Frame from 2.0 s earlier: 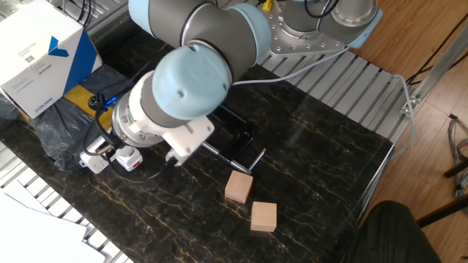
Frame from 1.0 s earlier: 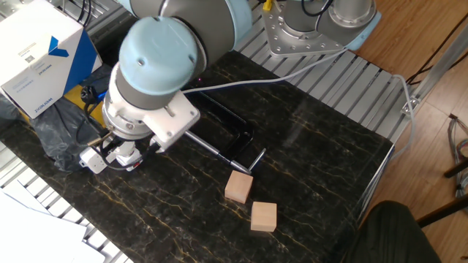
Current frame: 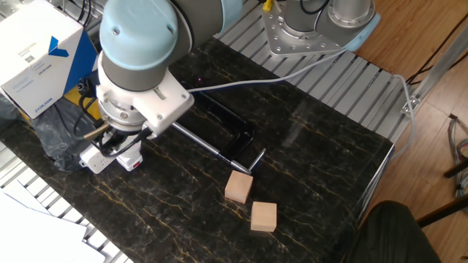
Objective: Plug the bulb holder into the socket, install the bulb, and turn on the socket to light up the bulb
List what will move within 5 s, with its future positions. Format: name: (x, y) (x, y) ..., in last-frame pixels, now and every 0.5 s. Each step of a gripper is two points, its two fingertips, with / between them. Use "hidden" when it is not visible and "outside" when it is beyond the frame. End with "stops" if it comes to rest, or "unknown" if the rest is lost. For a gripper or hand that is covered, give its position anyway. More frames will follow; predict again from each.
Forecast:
gripper: (135, 129)/(116, 146) (135, 128)/(116, 144) (136, 128)/(117, 145) (139, 130)/(120, 147) (140, 131)/(122, 149) (140, 133)/(121, 150) (140, 133)/(121, 151) (139, 134)/(124, 149) (138, 135)/(125, 148) (135, 136)/(125, 145) (134, 136)/(126, 144)

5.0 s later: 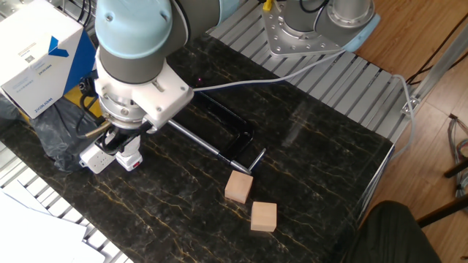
gripper: (134, 136)/(126, 144) (133, 138)/(128, 142) (129, 141)/(129, 141) (131, 139)/(131, 140) (135, 137)/(134, 138) (138, 137)/(138, 138) (140, 141)/(139, 141) (141, 144)/(141, 144) (136, 143)/(135, 143) (130, 142)/(130, 142) (128, 142)/(127, 142)

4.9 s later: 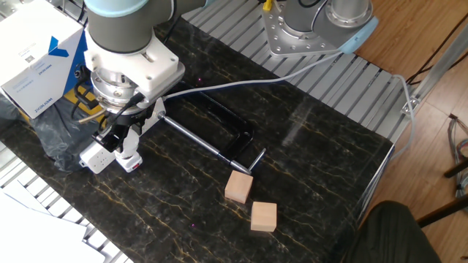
gripper: (128, 142)/(128, 142) (129, 141)/(129, 141) (132, 142)/(132, 142) (135, 137)/(135, 137) (136, 135)/(135, 136) (138, 137)/(137, 138) (134, 138)/(134, 139) stops

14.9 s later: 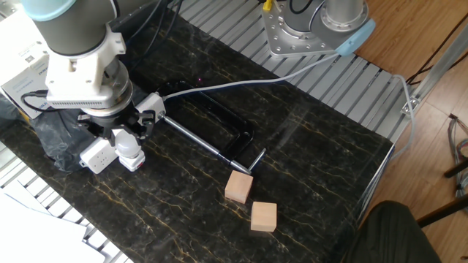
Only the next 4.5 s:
gripper: (134, 143)/(133, 143) (135, 143)/(134, 143) (136, 143)/(134, 143) (145, 144)/(128, 141) (150, 143)/(125, 142) (149, 143)/(122, 142) (148, 140)/(120, 139) (140, 137)/(111, 137) (135, 135)/(113, 135) (140, 148)/(140, 148)

